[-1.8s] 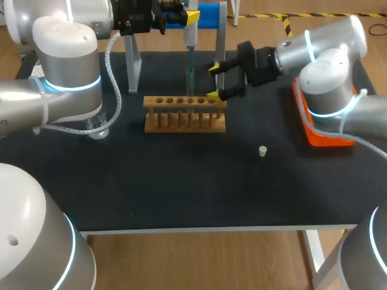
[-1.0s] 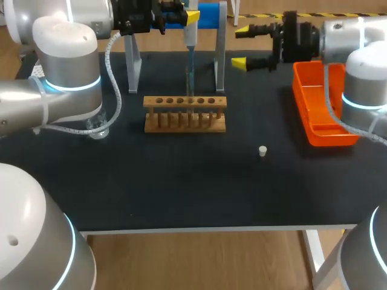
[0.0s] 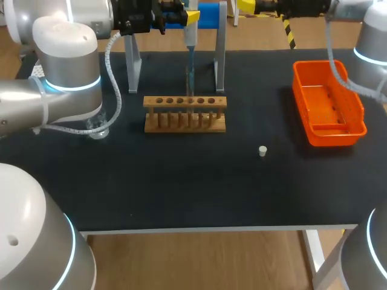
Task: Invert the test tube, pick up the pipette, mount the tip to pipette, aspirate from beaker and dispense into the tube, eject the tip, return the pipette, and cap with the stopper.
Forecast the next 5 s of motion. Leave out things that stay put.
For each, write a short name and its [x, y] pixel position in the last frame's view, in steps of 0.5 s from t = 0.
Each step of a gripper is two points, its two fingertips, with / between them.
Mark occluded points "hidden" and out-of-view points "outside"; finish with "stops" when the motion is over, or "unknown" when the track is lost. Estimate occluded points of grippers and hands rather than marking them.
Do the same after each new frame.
robot's right gripper: [234, 2]/outside outside outside outside outside outside outside outside outside outside outside

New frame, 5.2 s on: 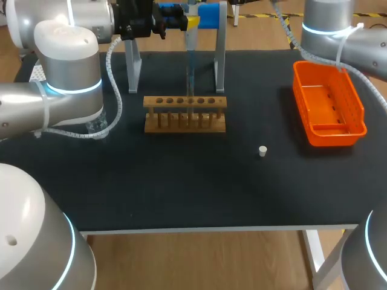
robot's right gripper: outside outside [221, 3]/outside [236, 51]/[231, 27] [229, 74]/[225, 51] [213, 82]/[208, 62] [197, 87]/[192, 68] [185, 91]/[182, 72] [179, 96]/[179, 76] [178, 99]/[178, 79] [178, 99]/[178, 78]

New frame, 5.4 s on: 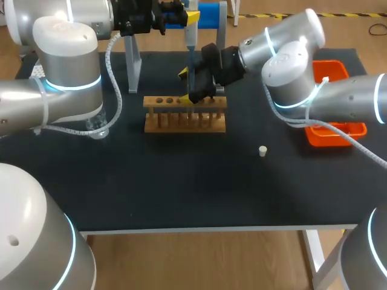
white and blue pipette: [191, 31] [192, 29] [192, 27] [192, 25] [193, 22] [193, 19] [191, 13] [185, 6] [172, 5] [138, 31] [140, 74]
robot's left gripper: [196, 8]/[199, 13] [196, 7]/[199, 12] [196, 4]/[200, 9] [197, 1]/[200, 7] outside/[201, 4] outside/[202, 1] outside outside outside [142, 8]/[148, 15] [146, 53]/[150, 61]

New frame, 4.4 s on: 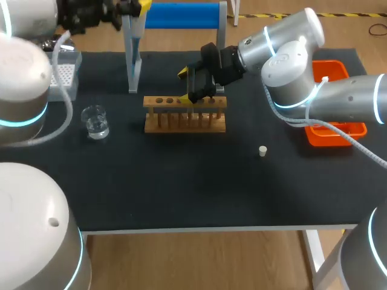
white and blue pipette: [138, 21] [137, 72] [152, 78] [166, 83] [180, 89] stops
robot's left gripper: outside/[150, 2] [144, 48]/[148, 56] [162, 68]/[165, 75] [181, 68]/[183, 76] [187, 68]/[189, 76] stops
robot's right gripper: [178, 100]/[177, 79] [178, 100]/[177, 79] [178, 100]/[177, 79] [178, 100]/[177, 79] [178, 100]/[177, 79] [182, 100]/[182, 79] [202, 106]/[202, 83] [217, 104]/[216, 78] [224, 104]/[222, 79] [211, 107]/[208, 82] [195, 103]/[192, 80]

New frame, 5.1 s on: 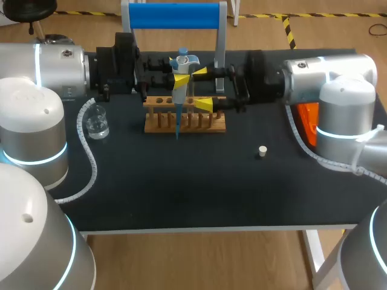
white and blue pipette: [180, 88] [180, 88] [180, 88] [180, 88] [180, 88] [185, 87] [208, 81] [247, 66] [289, 56] [323, 51] [344, 51]
robot's left gripper: [187, 67]/[189, 75] [187, 67]/[189, 75] [187, 67]/[189, 75] [187, 67]/[189, 75] [187, 67]/[189, 75] [186, 64]/[190, 78] [184, 57]/[192, 85] stops
robot's right gripper: [192, 102]/[189, 79] [180, 98]/[177, 76] [173, 95]/[170, 77] [170, 93]/[168, 81] [168, 93]/[166, 82] [170, 91]/[168, 84] [194, 87]/[192, 80] [236, 70]/[234, 63] [278, 61]/[275, 53] [315, 55]/[312, 48] [338, 53]/[334, 47]

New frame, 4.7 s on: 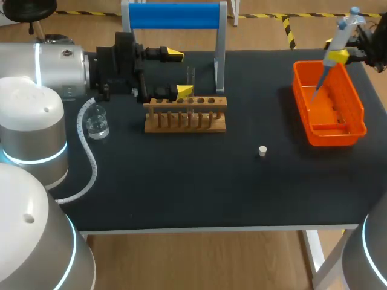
white and blue pipette: [336, 50] [350, 52] [361, 54] [362, 56] [361, 57] stops
robot's left gripper: [184, 57]/[192, 86] [184, 57]/[192, 86] [184, 57]/[192, 86] [184, 57]/[192, 86] [184, 57]/[192, 86] [184, 57]/[192, 86] [184, 57]/[192, 86] [186, 56]/[195, 84] [226, 44]/[236, 73] [267, 27]/[279, 54] [305, 23]/[318, 49]
robot's right gripper: [325, 54]/[322, 47] [344, 53]/[341, 46] [353, 55]/[350, 48] [354, 58]/[350, 51] stops

